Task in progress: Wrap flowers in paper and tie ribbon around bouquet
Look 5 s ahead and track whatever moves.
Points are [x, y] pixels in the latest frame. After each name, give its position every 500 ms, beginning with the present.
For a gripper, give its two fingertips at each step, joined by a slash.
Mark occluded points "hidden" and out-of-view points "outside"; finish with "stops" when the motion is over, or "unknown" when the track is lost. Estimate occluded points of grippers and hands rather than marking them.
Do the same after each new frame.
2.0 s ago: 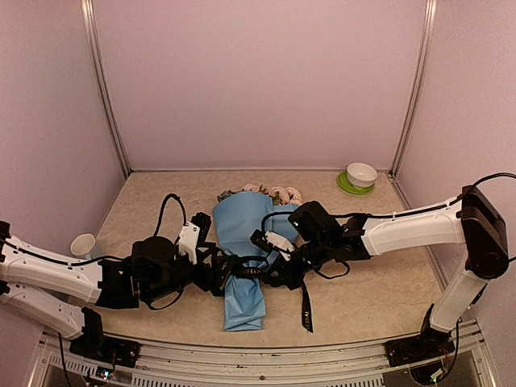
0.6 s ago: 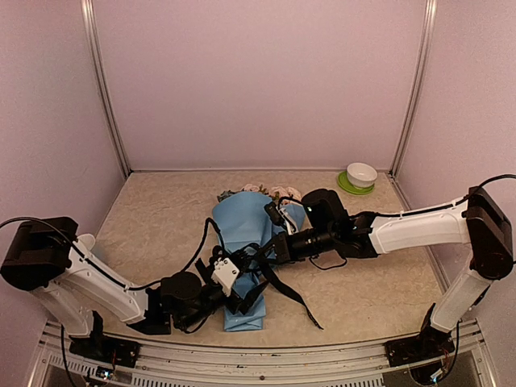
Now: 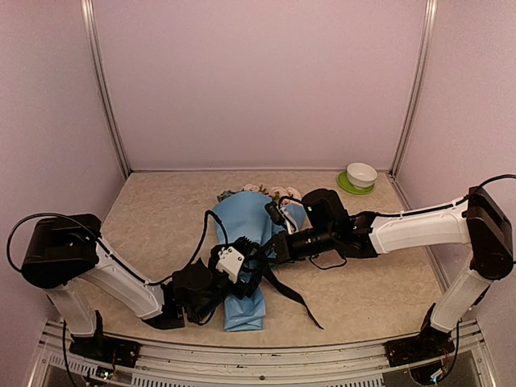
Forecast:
black ribbon: [265, 279] [267, 277] [263, 277] [259, 276] [259, 278] [259, 278] [257, 279] stops
robot's left gripper: [241, 244]/[267, 264] [250, 252]/[262, 262] [255, 259]/[255, 259] [251, 259]/[251, 259] [250, 275]/[250, 275] [252, 279]/[252, 279] [249, 279]/[249, 279] [247, 279]/[248, 279] stops
robot's right gripper: [255, 257]/[255, 257] [254, 257]/[254, 257] [252, 257]/[256, 257] [267, 246]/[274, 244] [261, 261]/[267, 258] [260, 261]/[263, 260] [260, 261]/[260, 261] [257, 262]/[257, 262] [254, 267]/[258, 265] [264, 246]/[270, 243] [258, 259]/[261, 258]

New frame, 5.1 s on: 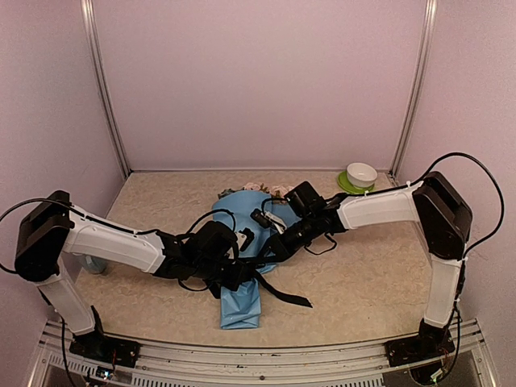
robot's left gripper: [246, 275]/[248, 276] [246, 275]/[249, 276] [246, 272]/[251, 274] [246, 270]/[251, 273] [245, 271]/[251, 273] [245, 270]/[251, 273] [243, 269]/[250, 272] [242, 265]/[247, 267] [242, 266]/[245, 267] [242, 268]/[244, 269] [246, 264]/[248, 265]
robot's right gripper: [257, 260]/[259, 259] [254, 264]/[256, 262] [253, 265]/[255, 263] [252, 262]/[256, 261] [259, 250]/[264, 250] [262, 255]/[264, 254] [255, 257]/[257, 257] [253, 256]/[256, 255] [256, 253]/[256, 253] [251, 254]/[251, 254] [249, 257]/[249, 257]

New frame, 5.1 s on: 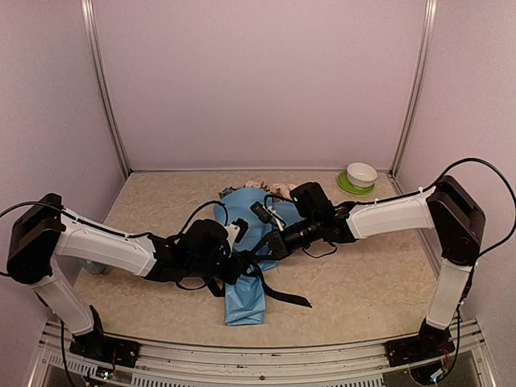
robot's left gripper: [245, 264]/[248, 265] [244, 263]/[247, 265] [246, 264]/[248, 264] [247, 264]/[249, 265] [247, 264]/[250, 265] [247, 264]/[250, 265] [248, 265]/[251, 266] [242, 259]/[253, 264] [202, 234]/[226, 237] [204, 245]/[226, 240] [224, 251]/[225, 250]
robot's right gripper: [249, 257]/[249, 257] [247, 259]/[250, 258] [250, 252]/[255, 250] [264, 238]/[268, 236] [257, 257]/[260, 256] [252, 259]/[255, 258] [248, 259]/[252, 259] [251, 260]/[251, 260] [253, 260]/[253, 260] stops

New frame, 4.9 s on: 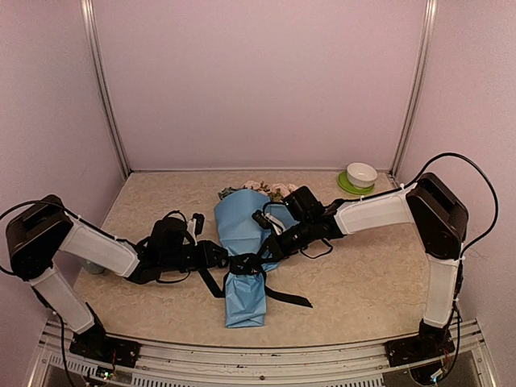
robot's left gripper: [220, 254]/[226, 252] [222, 246]/[222, 246] [212, 250]/[212, 250] [205, 260]/[205, 260] [203, 262]/[203, 262] [202, 264]/[203, 264] [206, 269]/[206, 269] [206, 267]/[206, 267] [205, 266]/[205, 266] stops
robot's right gripper: [255, 261]/[255, 261] [263, 251]/[263, 251] [294, 265]/[294, 265] [307, 273]/[307, 273] [313, 273]/[313, 273] [313, 274]/[313, 274] [279, 256]/[291, 248] [255, 283]/[260, 278] [260, 290]/[260, 290] [274, 296]/[282, 287] [270, 280]/[286, 262]

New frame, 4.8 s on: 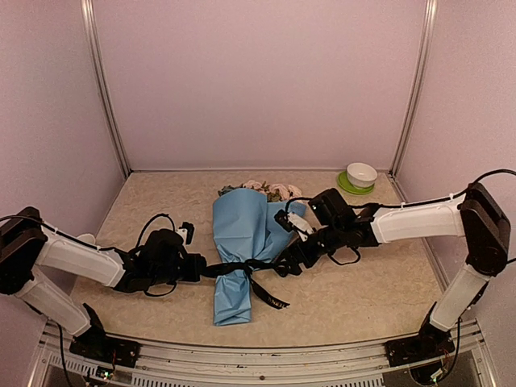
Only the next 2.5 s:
black ribbon: [250, 273] [250, 273] [243, 272] stops
robot's left gripper: [205, 263]/[205, 263] [204, 262]/[204, 262] [196, 258]/[196, 258] [192, 265]/[204, 265] [155, 204]/[187, 202] unknown
robot's right gripper: [273, 268]/[289, 252] [271, 277]/[282, 264] [281, 273]/[281, 273] [278, 279]/[290, 267] [349, 189]/[372, 188] unknown

